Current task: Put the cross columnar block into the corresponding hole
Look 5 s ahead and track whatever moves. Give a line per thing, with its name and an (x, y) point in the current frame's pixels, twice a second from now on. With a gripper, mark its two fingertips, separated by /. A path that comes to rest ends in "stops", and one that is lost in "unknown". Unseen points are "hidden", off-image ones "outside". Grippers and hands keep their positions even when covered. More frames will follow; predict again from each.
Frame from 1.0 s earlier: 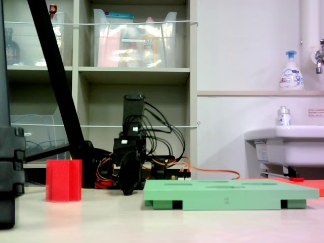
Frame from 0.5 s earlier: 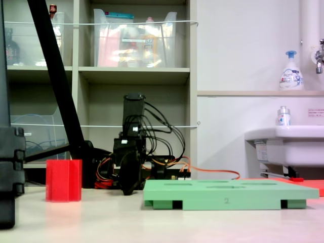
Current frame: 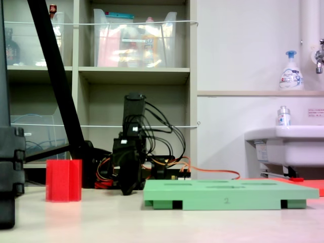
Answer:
red cross-shaped block: (64, 181) (64, 181) (64, 181) (64, 181) (64, 181) (64, 181) (64, 180) (69, 173) (91, 142) (133, 140) (193, 146)
gripper: (129, 218)/(129, 204) (116, 217)/(119, 205) (113, 184)/(119, 179) (106, 146)/(111, 141) (99, 154)/(101, 160) (94, 163)/(95, 172) (92, 172)/(92, 180) (93, 166)/(91, 173) (103, 141)/(110, 140) (123, 139)/(149, 138) (158, 152)/(194, 146)

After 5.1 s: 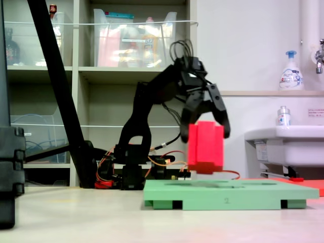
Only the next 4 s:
red cross-shaped block: (206, 147) (223, 160) (224, 167) (226, 174) (226, 180) stops
gripper: (171, 155)/(208, 148) (184, 166)/(222, 160) (184, 176)/(222, 171) (188, 184)/(226, 178) (182, 183)/(226, 177) (151, 110)/(192, 92) (122, 114)/(127, 92) (128, 208)/(128, 196) (131, 218)/(132, 204)

